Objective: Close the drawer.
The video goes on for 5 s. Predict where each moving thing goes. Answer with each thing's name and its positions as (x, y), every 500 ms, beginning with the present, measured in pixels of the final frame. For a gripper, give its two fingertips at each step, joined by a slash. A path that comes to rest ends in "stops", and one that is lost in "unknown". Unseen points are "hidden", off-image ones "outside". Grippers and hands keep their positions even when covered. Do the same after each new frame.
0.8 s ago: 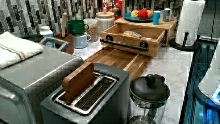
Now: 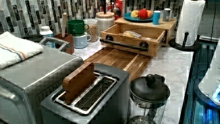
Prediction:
wooden drawer with black handle: (133, 39) (133, 39) (133, 39) (133, 39) (133, 39) (133, 39) (133, 39) (135, 38) (136, 36) (138, 35) (142, 32)
black robot gripper: (105, 14)/(112, 13) (106, 22)/(112, 20) (106, 29)/(113, 27) (101, 32)/(103, 30) (105, 47)/(106, 45) (114, 58)/(115, 57) (111, 57)/(112, 55) (121, 51)/(121, 50) (124, 49)/(125, 47) (126, 46)/(127, 45) (129, 42)/(130, 41)

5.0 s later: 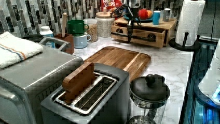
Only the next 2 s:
black robot gripper: (129, 42)/(130, 41) (131, 39)/(133, 38) stops

